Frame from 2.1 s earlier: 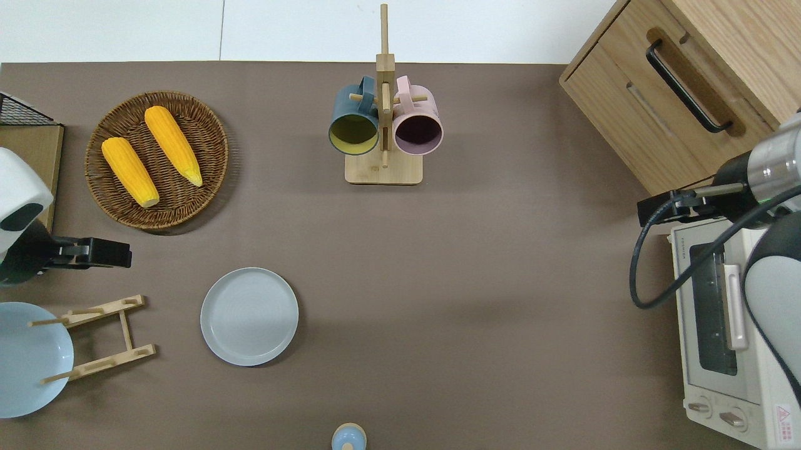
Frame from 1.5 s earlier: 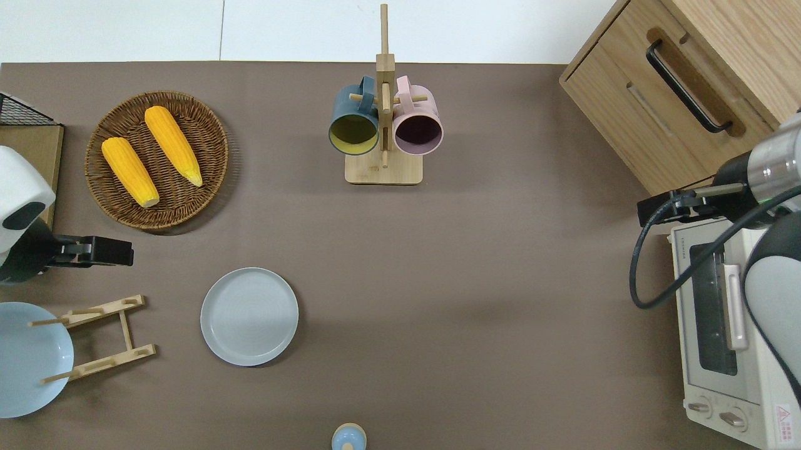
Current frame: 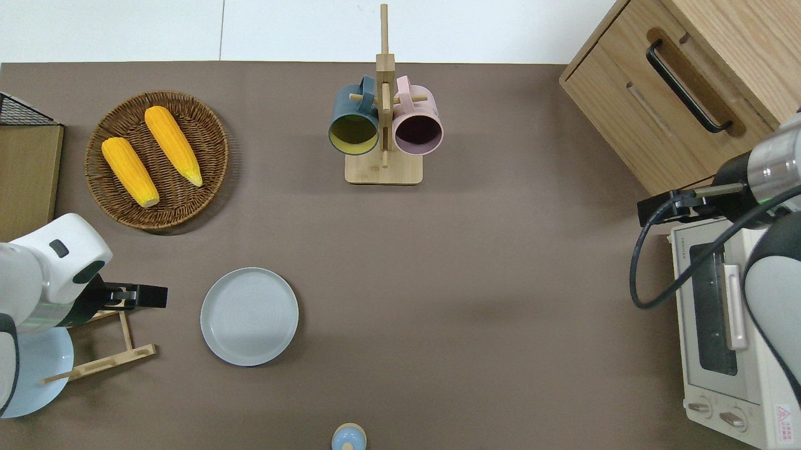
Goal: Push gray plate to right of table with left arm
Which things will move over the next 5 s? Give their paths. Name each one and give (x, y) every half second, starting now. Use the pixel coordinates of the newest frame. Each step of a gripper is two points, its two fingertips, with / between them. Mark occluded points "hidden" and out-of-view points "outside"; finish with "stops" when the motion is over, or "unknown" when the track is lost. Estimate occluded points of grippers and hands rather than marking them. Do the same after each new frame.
gray plate: (249, 316) (249, 316) (249, 316) (249, 316) (249, 316) (249, 316) (249, 316) (250, 317) (269, 317) (305, 313) (337, 312)
robot's left gripper: (162, 303)/(103, 304) (180, 313)/(126, 315) (196, 321)/(144, 323) (210, 329)/(163, 331) (225, 331)/(181, 332) (226, 331)/(182, 332) (215, 328)/(196, 329) (207, 326)/(205, 326) (222, 326)/(221, 326) (265, 322)/(264, 322) (314, 324)/(314, 324)

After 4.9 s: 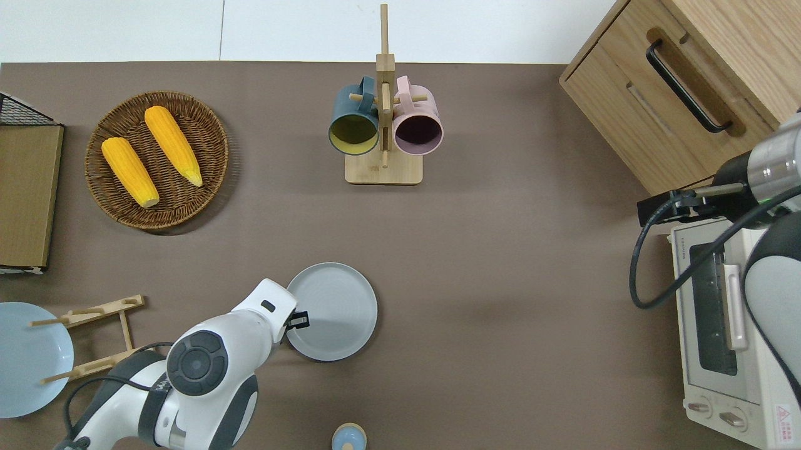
gray plate: (330, 311) (377, 315) (398, 316) (477, 314) (507, 312) stops
robot's left gripper: (307, 323)/(307, 323) (354, 328)/(353, 328) (399, 330)/(399, 330) (435, 328)/(434, 329) (464, 327)/(463, 327) (469, 326)/(462, 328) (492, 319)/(450, 329) (482, 312)/(440, 324) (427, 289)/(380, 298) (345, 292)/(290, 298) (270, 289)/(213, 292)

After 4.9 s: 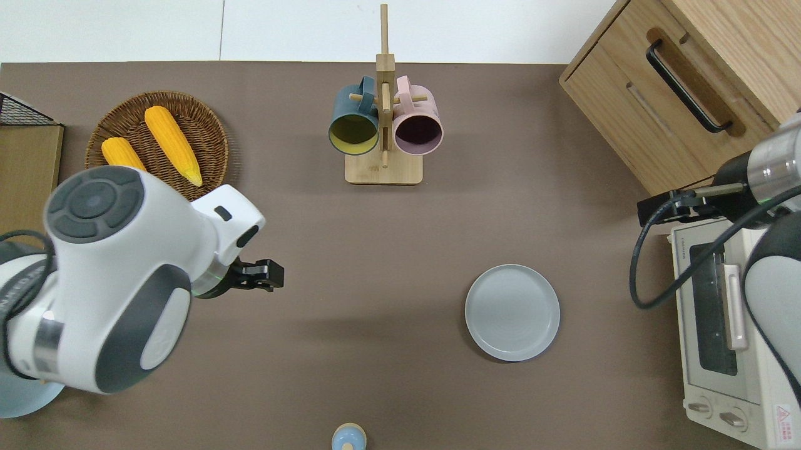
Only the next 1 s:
robot's left gripper: (285, 290)/(228, 294) (173, 293)/(113, 293) (122, 288)/(59, 286)

